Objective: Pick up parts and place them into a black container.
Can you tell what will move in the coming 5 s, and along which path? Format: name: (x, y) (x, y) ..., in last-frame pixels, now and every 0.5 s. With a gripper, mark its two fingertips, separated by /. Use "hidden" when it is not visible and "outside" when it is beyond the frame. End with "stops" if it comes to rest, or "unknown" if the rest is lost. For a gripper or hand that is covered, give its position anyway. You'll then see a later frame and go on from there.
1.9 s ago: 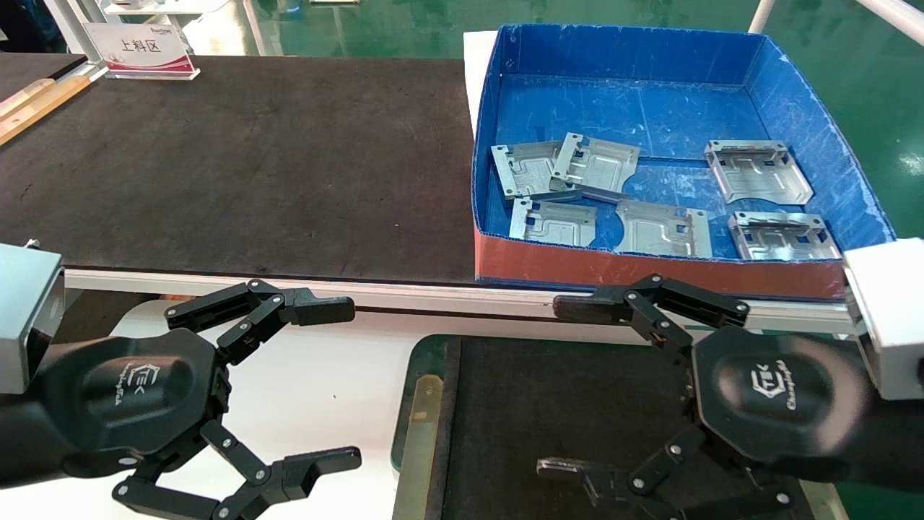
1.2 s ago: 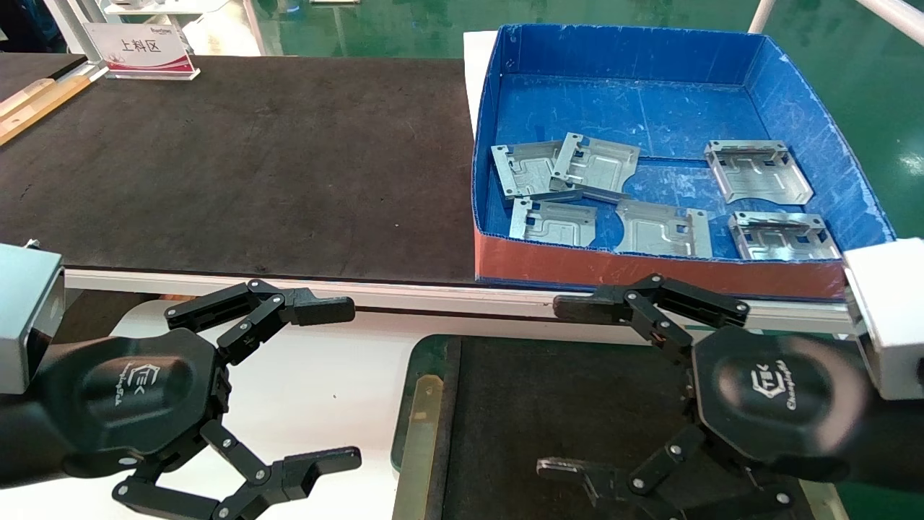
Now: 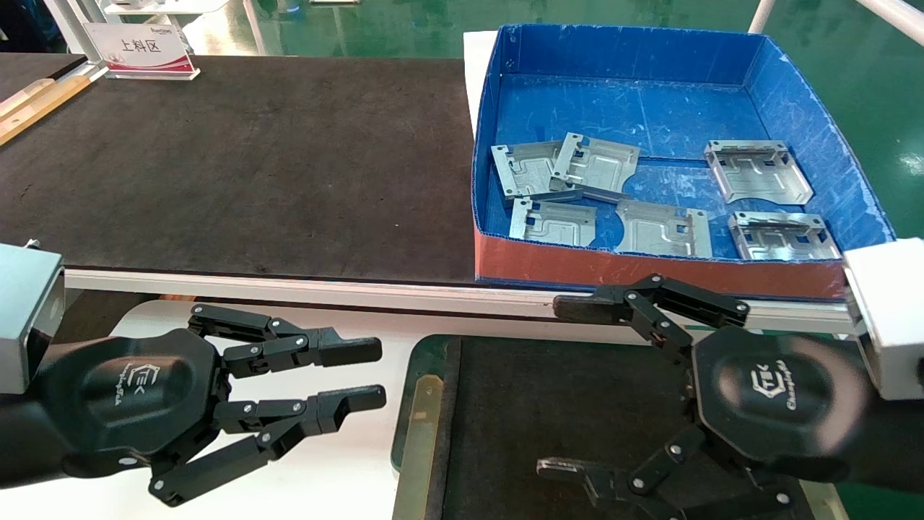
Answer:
robot's left gripper: (351, 393)/(348, 345) (353, 374)/(353, 362) (353, 371)/(353, 364) (352, 382)/(351, 354) (345, 408)/(342, 332) (334, 430)/(331, 318) stops
robot's right gripper: (565, 457)/(571, 333) (565, 457)/(571, 333) (565, 457)/(571, 333) (561, 428)/(571, 313) (575, 263)/(605, 198) (627, 146)/(669, 116) (666, 123)/(713, 111) (686, 144)/(734, 139) (700, 155)/(750, 151) (697, 165)/(746, 160) (693, 169)/(736, 165)

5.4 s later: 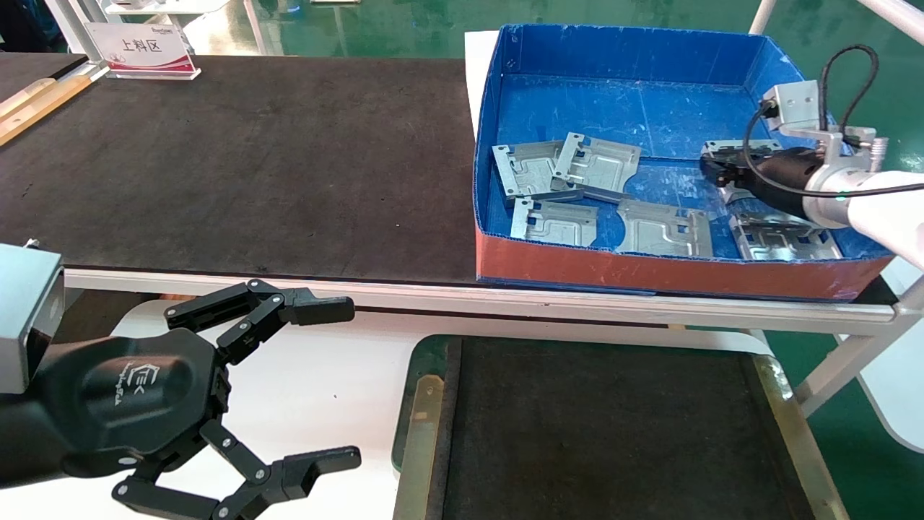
stamped metal plate: (754, 172) (762, 170) (743, 170) (700, 127) (633, 176) (569, 279) (538, 444) (523, 435) (508, 426) (501, 417) (498, 408)
robot's right gripper: (700, 168)/(730, 164) (705, 167)/(715, 165) (689, 166)/(691, 166) (656, 131)/(659, 131) (617, 149)/(619, 147) (548, 331)/(550, 327) (521, 496)/(522, 492) (509, 505)/(509, 501) (489, 474)/(489, 470) (478, 455)/(479, 452) (475, 451)/(475, 448)

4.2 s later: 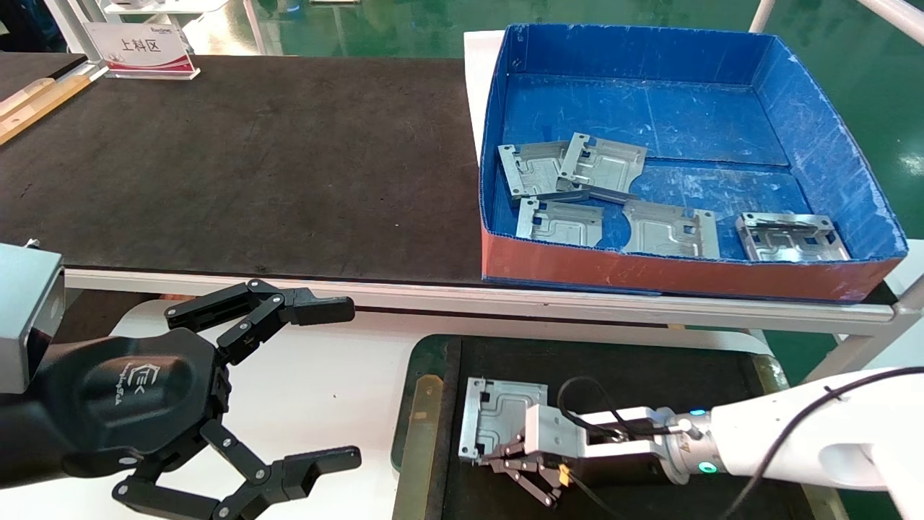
stamped metal plate: (502, 422) (499, 413) (496, 405) stops
robot's right gripper: (483, 464)/(483, 461) (477, 453)/(477, 450) (476, 447)/(476, 444) (477, 445)/(477, 440) (479, 438)/(480, 415) (479, 429)/(480, 370) (489, 437)/(491, 340) (501, 406)/(507, 302) (512, 414)/(518, 307) (528, 423)/(535, 312) (546, 437)/(552, 320)

